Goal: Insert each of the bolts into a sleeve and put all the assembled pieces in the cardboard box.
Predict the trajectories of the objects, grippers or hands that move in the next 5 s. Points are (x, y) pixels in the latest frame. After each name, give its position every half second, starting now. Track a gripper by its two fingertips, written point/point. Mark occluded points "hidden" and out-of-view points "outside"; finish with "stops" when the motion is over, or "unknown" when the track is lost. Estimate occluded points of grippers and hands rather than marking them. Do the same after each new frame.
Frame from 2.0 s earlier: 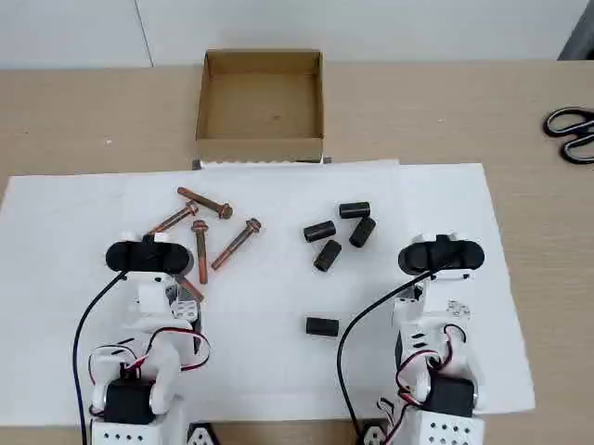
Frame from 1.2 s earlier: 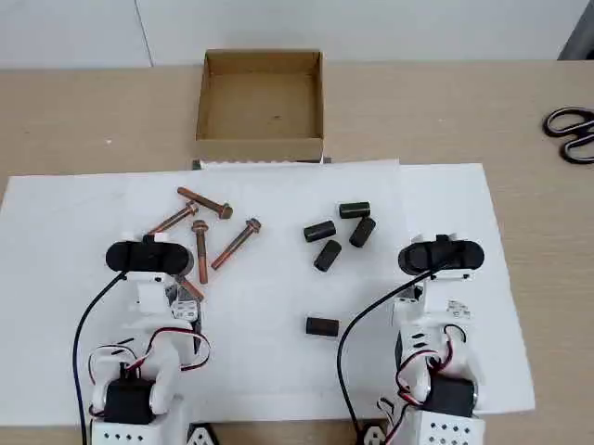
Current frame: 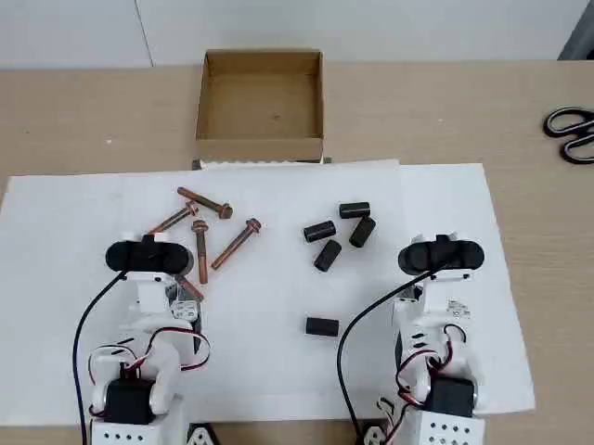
left gripper: (173, 249)/(181, 249) (152, 258)/(162, 258) (138, 248)/(149, 248) (134, 221)/(145, 221) (142, 205)/(154, 205) (154, 210)/(166, 210) (156, 211)/(168, 211) (157, 211)/(169, 211) (157, 211)/(169, 211) (157, 211)/(169, 211) (162, 215)/(174, 215)
right gripper: (412, 251)/(420, 250) (412, 251)/(420, 250) (412, 251)/(420, 250) (412, 251)/(420, 250) (408, 261)/(418, 260) (405, 246)/(417, 245) (386, 231)/(406, 230) (363, 219)/(392, 218) (352, 222)/(385, 223) (350, 227)/(383, 228) (351, 231)/(383, 231)

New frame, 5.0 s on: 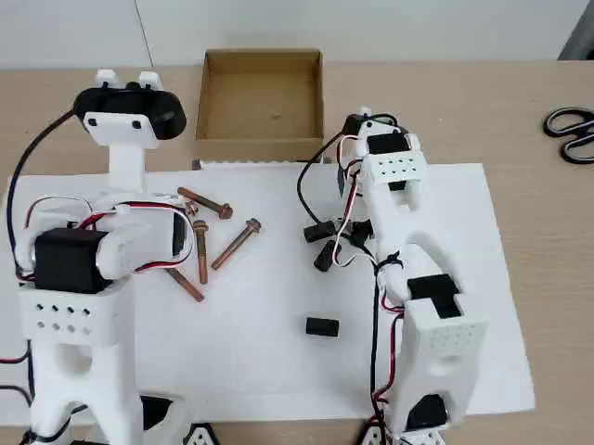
black cylindrical sleeve: (362, 232) (362, 232) (364, 233) (385, 213) (441, 241) (449, 301) (448, 310) (448, 310) (448, 310) (448, 310) hidden
copper-coloured flange bolt: (237, 244) (237, 244) (237, 244) (237, 244) (237, 244) (237, 244) (237, 244) (237, 244) (237, 244) (245, 249) (225, 228)
left gripper: (162, 215)/(174, 215) (162, 215)/(174, 215) (162, 215)/(174, 215) (163, 217)/(175, 217) (176, 213)/(189, 215) (210, 233)/(235, 243) (215, 234)/(244, 247) (224, 231)/(253, 245) (238, 232)/(263, 248) (246, 236)/(257, 244) (225, 211)/(237, 216)
right gripper: (351, 231)/(383, 231) (344, 232)/(377, 232) (354, 232)/(375, 233) (375, 211)/(395, 212) (431, 236)/(452, 240) (439, 296)/(460, 300) (438, 304)/(459, 309) (438, 304)/(459, 309) (438, 304)/(459, 309) (438, 304)/(459, 309) (447, 274)/(469, 279)

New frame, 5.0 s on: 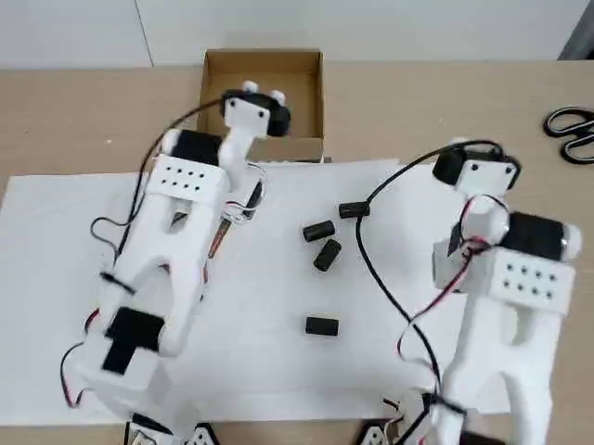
black cylindrical sleeve: hidden (453, 260) hidden hidden (277, 305) (274, 308) (281, 307) hidden hidden hidden hidden
copper-coloured flange bolt: (225, 228) (204, 231) (196, 238) (202, 259) (209, 260) (233, 258) (242, 260) (256, 267) (263, 277) (269, 288) (275, 298)
left gripper: (225, 211)/(237, 216) (202, 215)/(216, 219) (189, 228)/(205, 230) (187, 244)/(202, 242) (187, 246)/(200, 237) (213, 244)/(226, 233) (223, 245)/(238, 236) (238, 251)/(254, 244) (246, 262)/(262, 257) (252, 273)/(268, 271) (257, 282)/(275, 286)
right gripper: (447, 274)/(469, 279) (422, 263)/(444, 261) (370, 268)/(390, 260) (311, 292)/(329, 280) (275, 309)/(292, 296) (267, 315)/(283, 301) (274, 315)/(290, 300) stops

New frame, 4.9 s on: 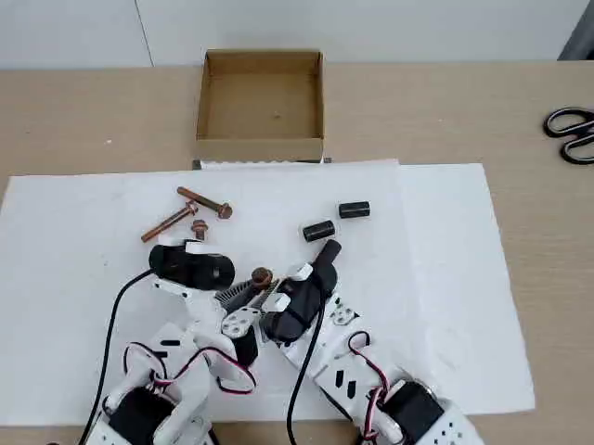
black cylindrical sleeve: hidden hidden hidden hidden (348, 210) (332, 169) hidden hidden hidden hidden hidden
copper-coloured flange bolt: (274, 297) (280, 305) (283, 302) (331, 261) (348, 208) (332, 166) hidden hidden hidden hidden hidden
left gripper: (257, 283)/(273, 283) (258, 280)/(283, 300) (200, 252)/(209, 252) (186, 245)/(194, 245) (177, 241)/(185, 241) stops
right gripper: (274, 312)/(290, 298) (276, 315)/(291, 300) (278, 312)/(294, 299) (320, 266)/(342, 259) (336, 211)/(360, 206) (305, 157)/(326, 149) (278, 116)/(295, 106) (274, 83)/(292, 75) (283, 89)/(306, 82) (292, 94)/(319, 89) (302, 140)/(328, 133)

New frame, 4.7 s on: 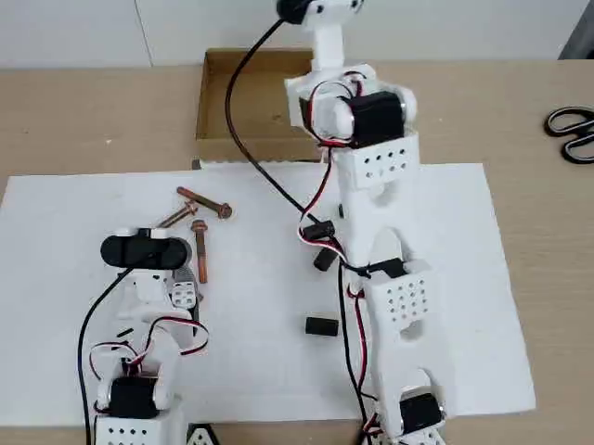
black cylindrical sleeve: (322, 326) (322, 326) (322, 326) hidden hidden hidden hidden hidden hidden hidden (419, 265)
left gripper: (176, 241)/(185, 241) (176, 241)/(185, 241) (176, 241)/(185, 241) (165, 241)/(173, 241) (146, 242)/(154, 241) (140, 242)/(148, 241) (138, 243)/(146, 242) (137, 241)/(146, 240) (140, 237)/(149, 237) (142, 233)/(151, 233) (150, 227)/(162, 228)
right gripper: (296, 96)/(325, 92) (305, 169)/(330, 161) (315, 242)/(336, 229) (318, 293)/(334, 274) (318, 328)/(329, 303) (318, 335)/(326, 311) (319, 336)/(325, 315) (330, 327)/(337, 309) (357, 302)/(369, 289) (385, 278)/(402, 270) (409, 265)/(429, 261)

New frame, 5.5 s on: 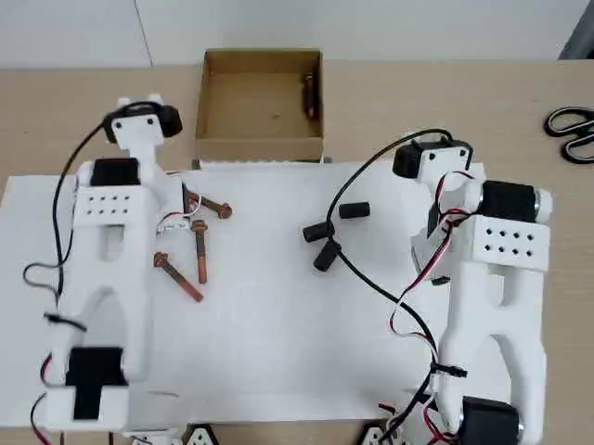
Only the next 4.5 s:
black cylindrical sleeve: (439, 271) (439, 271) (439, 271) (439, 271) (439, 271) (429, 270) (419, 270) (387, 262) (333, 259) hidden
copper-coloured flange bolt: (201, 251) (201, 251) (200, 251) (199, 251) (198, 250) (176, 244) (154, 238) (158, 245) (166, 263) (181, 258)
left gripper: (166, 219)/(184, 220) (179, 227)/(203, 230) (188, 235)/(211, 238) (190, 235)/(207, 237) (192, 235)/(204, 236) (171, 227)/(183, 228) (149, 219)/(162, 220) (151, 234)/(167, 234) (154, 253)/(170, 249) (163, 246)/(178, 238)
right gripper: (429, 270)/(449, 268) (429, 270)/(449, 268) (429, 270)/(449, 268) (429, 270)/(449, 268) (429, 270)/(449, 268) (419, 272)/(440, 268) (409, 274)/(431, 268) (377, 267)/(398, 262) (323, 265)/(343, 258) (277, 274)/(295, 263)

